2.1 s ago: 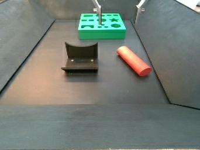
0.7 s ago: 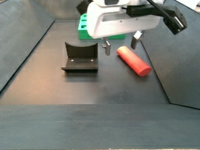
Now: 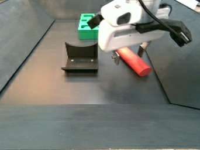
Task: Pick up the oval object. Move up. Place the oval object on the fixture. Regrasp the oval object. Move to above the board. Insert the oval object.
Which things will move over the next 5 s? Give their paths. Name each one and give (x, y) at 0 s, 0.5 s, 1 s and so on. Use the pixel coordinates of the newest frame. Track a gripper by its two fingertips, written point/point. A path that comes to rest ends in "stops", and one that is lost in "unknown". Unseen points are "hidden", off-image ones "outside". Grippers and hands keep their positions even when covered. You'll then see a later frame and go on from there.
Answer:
red oval peg: (134, 61) (134, 61) (132, 62) (131, 61) (131, 60) (132, 56) (135, 47) (137, 38) (140, 26) (135, 20) (126, 18)
gripper: (117, 63)/(137, 57) (122, 68)/(142, 61) (124, 73)/(143, 66) (129, 69)/(138, 66) (130, 69)/(138, 66) (131, 66)/(139, 63) (133, 57)/(142, 54) (135, 48)/(145, 45) (138, 34)/(149, 32) (134, 24)/(146, 23) (118, 24)/(131, 25)

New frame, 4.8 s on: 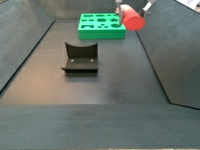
red oval peg: (131, 17) (119, 18) (108, 17) (96, 14) (83, 12) (80, 24) (81, 38) (81, 44) (81, 46) stops
gripper: (124, 24)/(136, 24) (111, 25)/(123, 26) (101, 26)/(113, 27) (89, 21)/(102, 22) (76, 20)/(89, 20) (74, 33)/(86, 32) (76, 52)/(87, 52) (76, 59)/(86, 59) (69, 57)/(91, 57) (65, 42)/(90, 42) (69, 34)/(95, 34)

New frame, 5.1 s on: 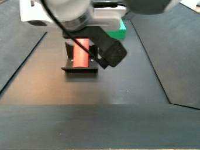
gripper: (71, 34)/(97, 34) (83, 34)/(109, 34) (99, 34)/(122, 36) (104, 29)/(122, 34) (106, 30)/(120, 35) (108, 31)/(116, 35) (110, 33)/(113, 34) (107, 32)/(108, 33) (101, 32)/(101, 33) (96, 33)/(96, 34) (92, 33)/(91, 34)

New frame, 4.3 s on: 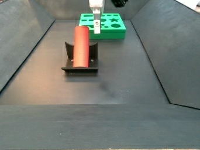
red oval peg: (81, 47) (81, 47) (81, 47) (81, 47) (81, 47) (81, 47) (80, 44) (78, 35) (76, 22) (74, 10) (72, 2)
gripper: (98, 33)/(98, 34) (93, 33)/(92, 34) (90, 33)/(88, 34) (87, 33)/(85, 34) (85, 33)/(83, 34) (84, 33)/(81, 34) (83, 34)/(81, 34) (80, 24)/(78, 23) (77, 9)/(75, 6) outside outside

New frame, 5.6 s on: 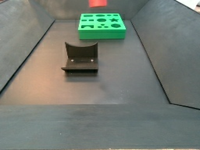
red oval peg: (97, 1) hidden hidden hidden hidden hidden hidden (112, 0) (112, 0) (112, 0) (113, 0)

